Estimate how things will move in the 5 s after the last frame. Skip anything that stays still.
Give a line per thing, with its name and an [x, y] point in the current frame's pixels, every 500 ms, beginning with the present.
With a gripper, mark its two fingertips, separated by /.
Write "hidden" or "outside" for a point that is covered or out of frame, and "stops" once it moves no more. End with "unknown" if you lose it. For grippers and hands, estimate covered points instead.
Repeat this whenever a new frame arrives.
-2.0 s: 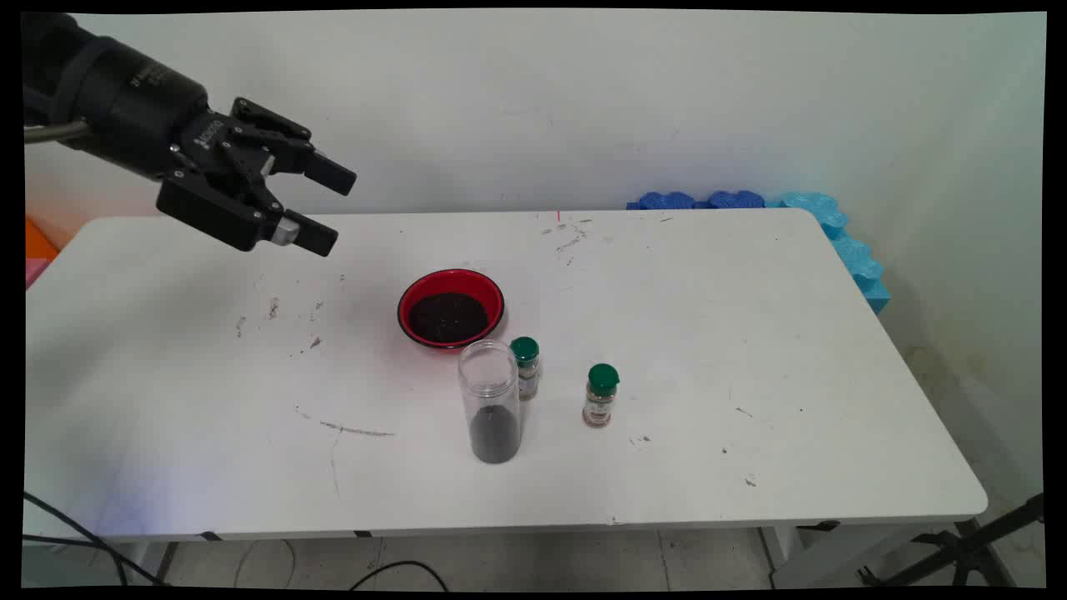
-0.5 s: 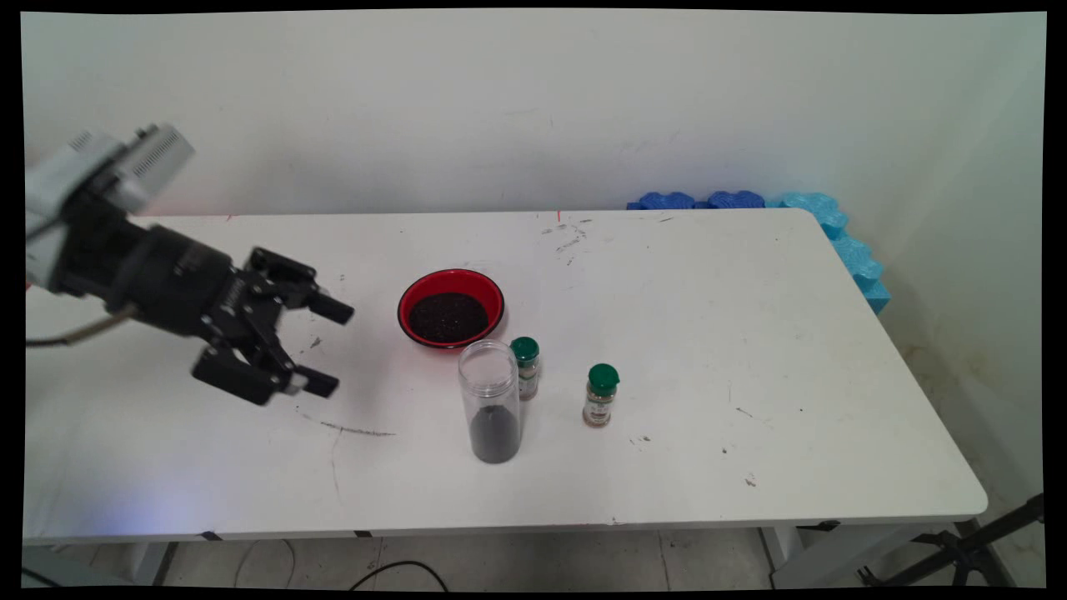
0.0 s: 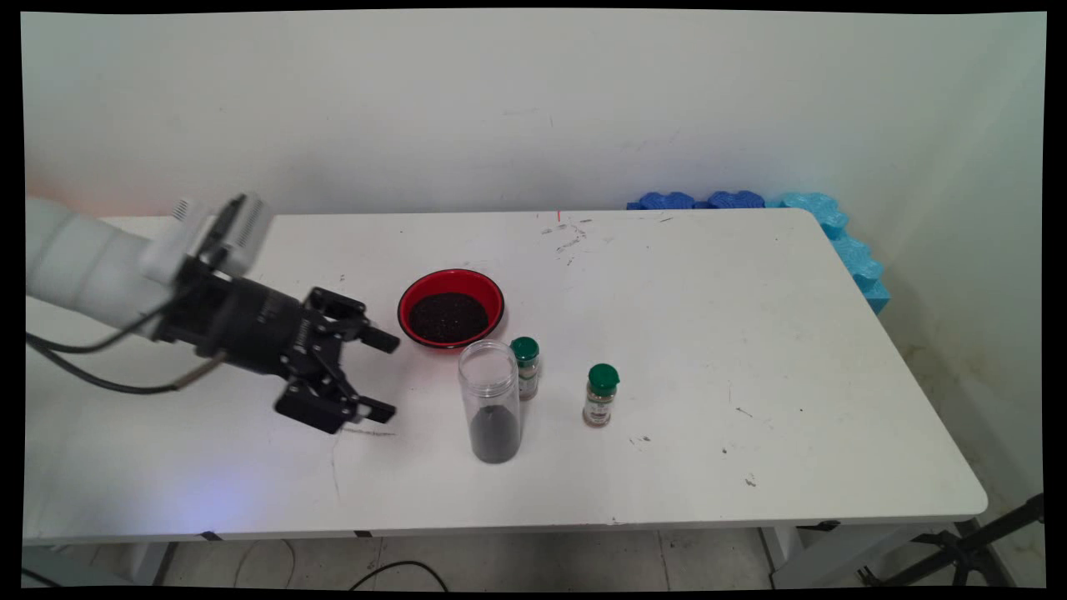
clear plastic jar: [492, 402] [492, 402] [492, 402] [492, 402] [495, 398] [478, 384] [443, 352] [414, 316] [387, 277] [372, 246] [370, 234]
black robot gripper: [392, 415]/[397, 347] [442, 420]/[439, 355] [474, 423]/[465, 360] [495, 423]/[487, 363] [509, 413]/[500, 368] [493, 399]/[486, 350] [456, 368]/[452, 318] [425, 330]/[425, 285] [398, 285]/[400, 248] [384, 251]/[387, 218] [382, 236]/[384, 208]

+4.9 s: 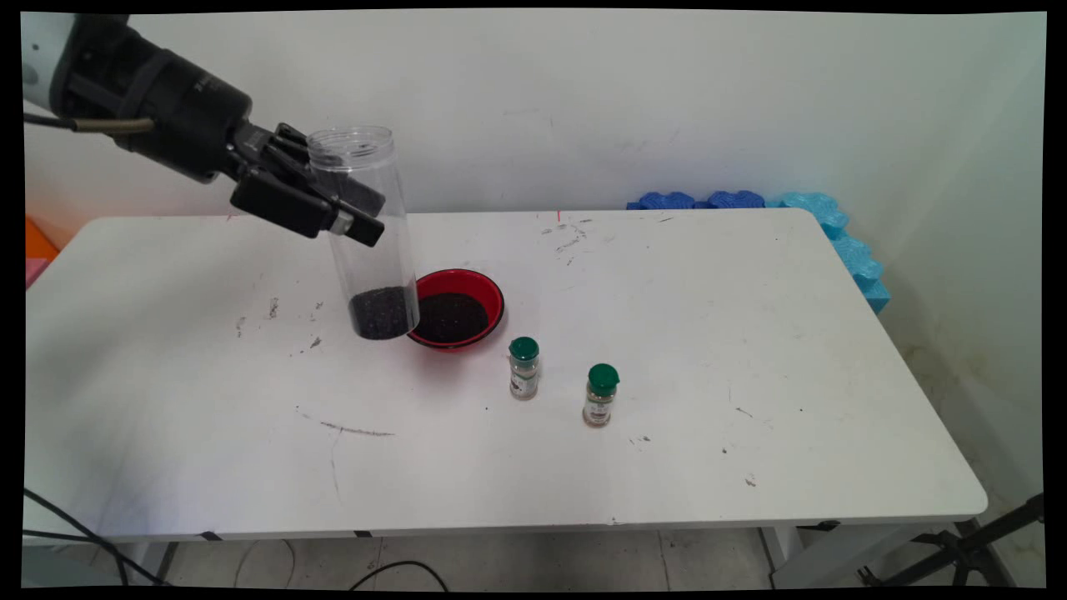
clear plastic jar: [367, 232] [378, 241] [398, 265] [423, 279] [441, 289] [446, 294] [450, 294] [453, 287] [457, 279] [465, 266] [472, 250]
black robot gripper: [378, 235]/[382, 205] [391, 240]/[391, 214] [417, 251]/[412, 246] [439, 257]/[428, 265] [456, 260]/[436, 280] [458, 258]/[435, 290] [456, 254]/[433, 295] [456, 248]/[432, 295] [458, 242]/[436, 293] [462, 232]/[443, 286] [467, 219]/[454, 274]

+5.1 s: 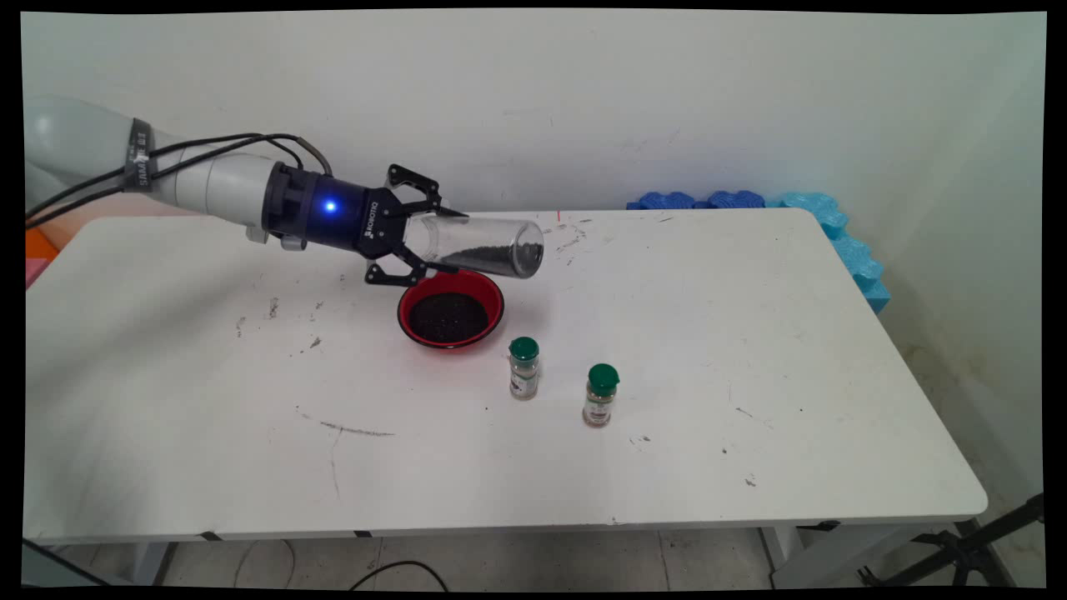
clear plastic jar: [473, 245] [478, 232] [487, 229] [497, 232] [508, 235] [517, 235] [525, 227] [526, 218] [525, 214] [524, 211] [521, 206]
black robot gripper: [469, 215]/[457, 270] [469, 207]/[463, 262] [475, 208]/[472, 262] [484, 212]/[482, 265] [494, 218]/[492, 268] [504, 220]/[502, 268] [509, 213]/[510, 262] [510, 209]/[514, 255] [509, 207]/[514, 252] stops

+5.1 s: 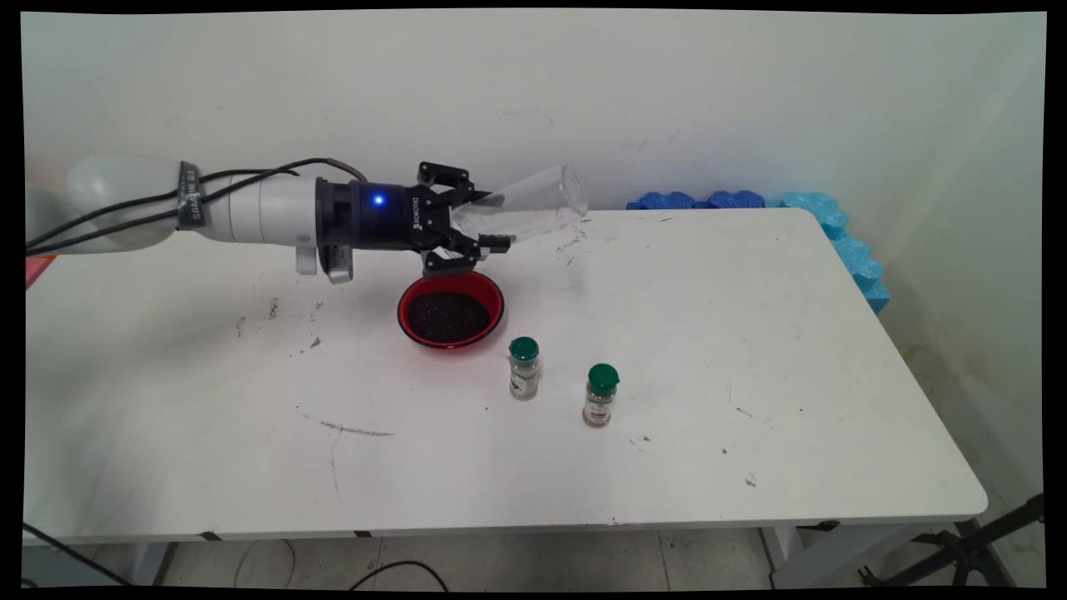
clear plastic jar: [520, 205] [520, 198] [517, 188] [512, 185] [502, 193] [494, 195] [486, 197] [477, 191] [464, 153] [446, 151] [429, 148]
black robot gripper: [504, 200]/[509, 245] [502, 194]/[509, 239] [501, 186]/[508, 231] [495, 179]/[505, 224] [487, 177]/[497, 222] [486, 171]/[486, 212] [484, 166]/[475, 201] [482, 157]/[466, 183] [473, 132]/[462, 132] [460, 146]/[451, 127] [447, 160]/[440, 123]

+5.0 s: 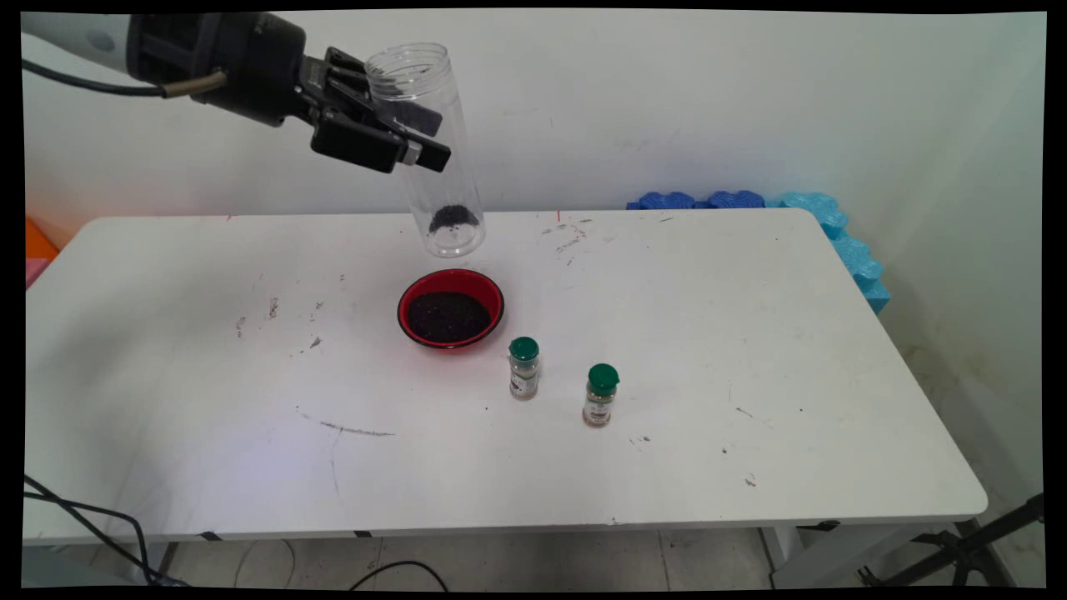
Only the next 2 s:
clear plastic jar: [429, 148] [425, 150] [418, 186] [428, 268] [440, 357]
black robot gripper: [447, 160]/[440, 123] [444, 165]/[437, 123] [435, 203]/[431, 158] [443, 287]/[438, 240] [453, 378]/[447, 328]

